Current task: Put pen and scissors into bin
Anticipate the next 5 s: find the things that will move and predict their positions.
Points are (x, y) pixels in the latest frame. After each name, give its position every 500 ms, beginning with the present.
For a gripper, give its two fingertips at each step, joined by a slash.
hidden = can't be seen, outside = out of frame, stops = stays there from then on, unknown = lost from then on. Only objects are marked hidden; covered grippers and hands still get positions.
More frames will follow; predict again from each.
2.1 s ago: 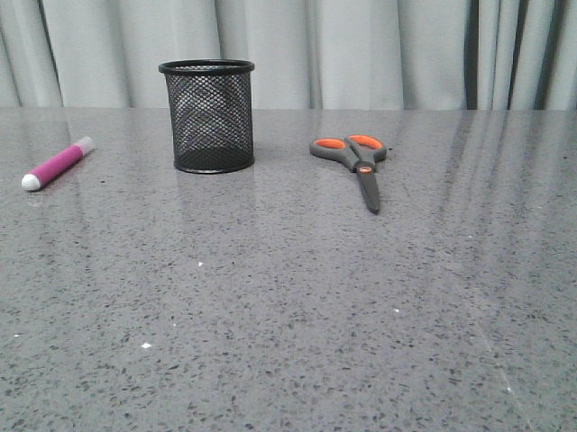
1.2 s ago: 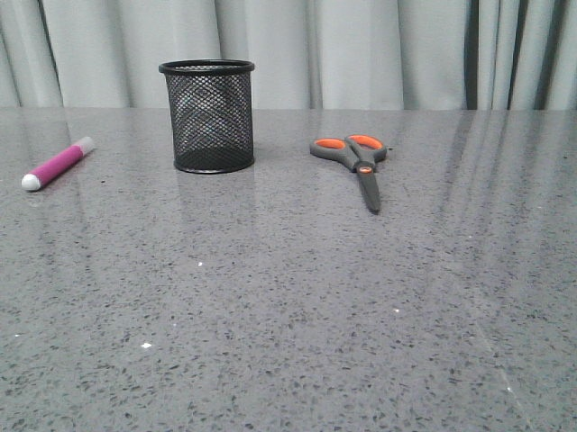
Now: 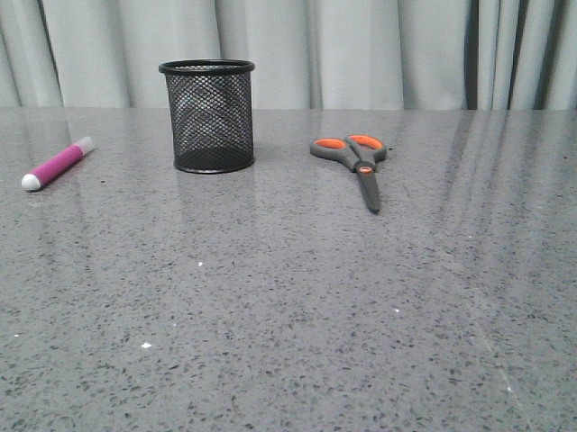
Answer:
pink pen: (59, 164) (59, 164) (59, 164) (59, 164) (59, 164) (59, 164) (58, 164) (54, 165) (77, 97) (126, 4) (199, 10)
robot's left gripper: outside outside outside outside outside (33, 142)/(75, 131) (53, 186)/(93, 180) (71, 189)/(81, 188) (57, 141)/(67, 140) outside outside

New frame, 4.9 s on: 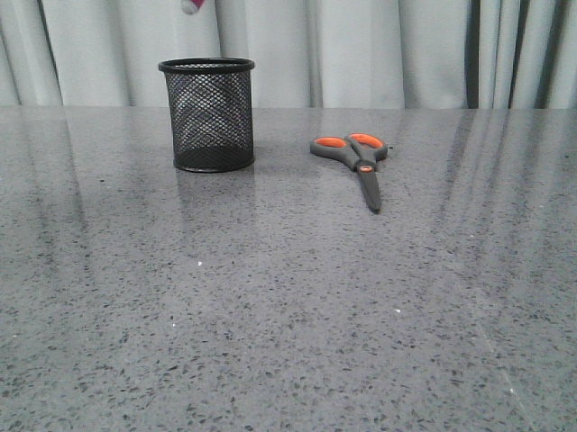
pink pen: (193, 4) (225, 34) (219, 65) (214, 96) (213, 102) stops
robot's left gripper: outside (243, 51)/(252, 51) (246, 69)/(255, 70) (234, 62)/(266, 63) outside outside outside outside stops
robot's right gripper: outside outside outside outside outside outside (470, 18)/(519, 45) (391, 86)/(438, 100) (345, 136)/(390, 134) (335, 162)/(379, 159) (330, 163)/(373, 161)

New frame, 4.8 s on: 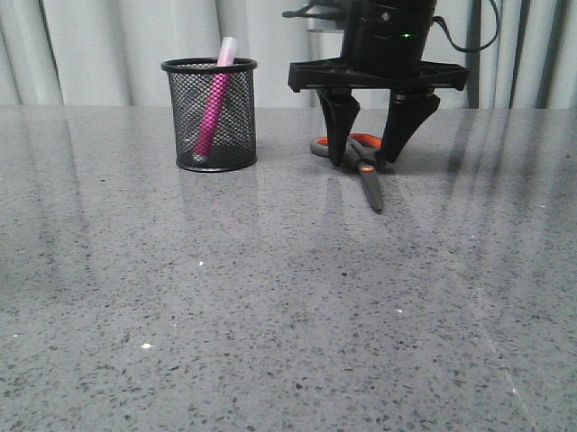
gray and orange scissors: (357, 163) (356, 163) (355, 163) (351, 111) (347, 58) (324, 14) (241, 6) (210, 5) (217, 16) (231, 28) (237, 41)
robot's right gripper: (331, 162)/(375, 160) (329, 163)/(373, 160) (324, 171)/(368, 168) (338, 170)/(362, 168) (335, 120)/(354, 119) outside outside outside outside outside/(240, 2) (222, 19)/(242, 21)

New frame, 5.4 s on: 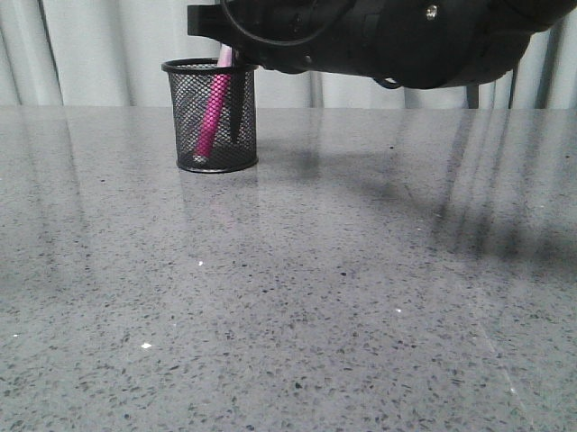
pink pen: (213, 102) (213, 102) (205, 103) stops
gray and orange scissors: (240, 52) (238, 54) (210, 57) (195, 59) stops
robot's right gripper: (223, 27)/(244, 29) (219, 28)/(246, 30) (214, 17)/(250, 20) outside outside outside outside stops

